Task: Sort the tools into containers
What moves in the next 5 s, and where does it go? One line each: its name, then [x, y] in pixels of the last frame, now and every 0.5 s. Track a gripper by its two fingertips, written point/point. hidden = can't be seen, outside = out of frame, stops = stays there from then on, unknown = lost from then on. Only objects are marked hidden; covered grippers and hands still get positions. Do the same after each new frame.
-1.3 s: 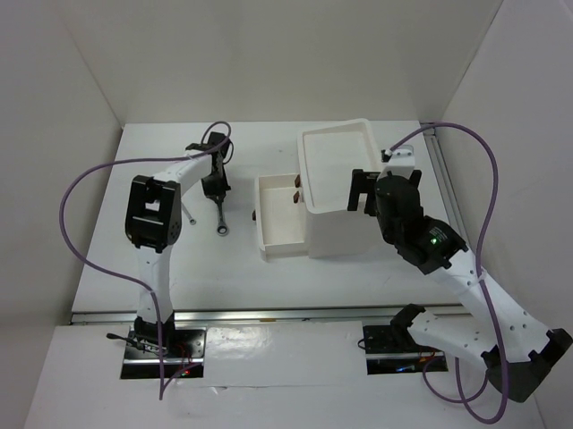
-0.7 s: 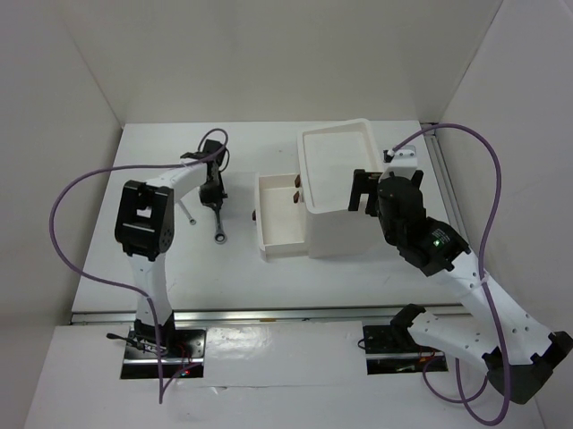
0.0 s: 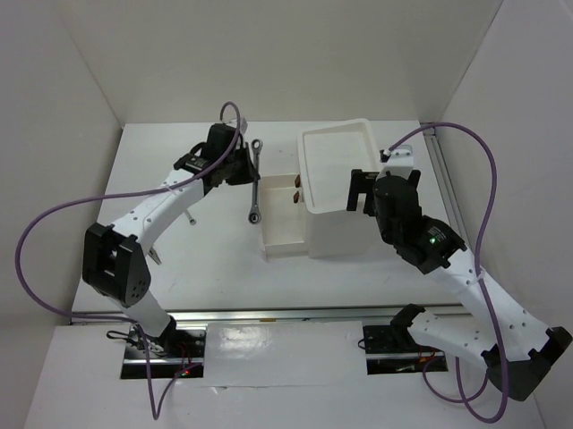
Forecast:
large silver wrench: [256, 181] [279, 189] [277, 203] [279, 215] [279, 215] [279, 215] [279, 215] [279, 215] [279, 215] [283, 215] hidden
small silver wrench: [185, 209] [185, 209] [185, 209] [185, 209] [185, 209] [185, 208] [211, 191] [261, 194] [291, 220] [295, 219] hidden
white drawer with brown knob: [282, 215] [282, 215] [282, 215] [282, 215] [282, 215] [282, 215] [282, 215] [282, 215] [282, 215] [287, 215] [304, 214]
robot's left gripper: [255, 176]/[255, 176] [279, 187]/[279, 187] [271, 195]/[286, 197] [200, 179]/[223, 168] [175, 221]/[189, 211] [184, 212]/[184, 211] [205, 207]/[205, 207] [270, 182]/[275, 180] [242, 194]/[242, 194] [248, 213]/[248, 213] [292, 209]/[292, 209]

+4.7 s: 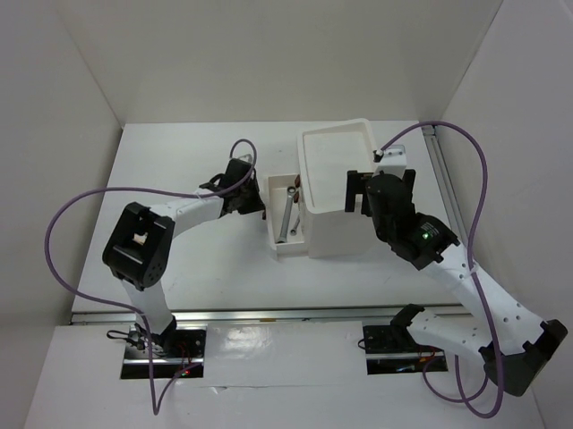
white drawer with brown knob: [292, 215] [311, 214] [322, 213] stops
yellow-handled pliers: [145, 243] [145, 243] [145, 243] [145, 243] [145, 243] [148, 242] [171, 208] [273, 164] [331, 155] [343, 162] [344, 163]
robot's left gripper: [265, 207]/[265, 207] [297, 210]/[297, 210] [229, 212]/[248, 200] [143, 220]/[159, 204] [136, 230]/[152, 215] [146, 223]/[146, 223] [172, 185]/[172, 185] [276, 132]/[276, 132] [343, 127]/[343, 127] [333, 132]/[355, 128] [197, 176]/[225, 166]
robot's right gripper: [353, 189]/[389, 188] [353, 189]/[389, 189] [353, 188]/[390, 187] [360, 174]/[397, 172] [345, 200]/[377, 191] [350, 202]/[382, 191] [355, 196]/[388, 189] [367, 191]/[403, 190] [363, 191]/[399, 190] [367, 186]/[403, 187] [398, 178]/[438, 185]

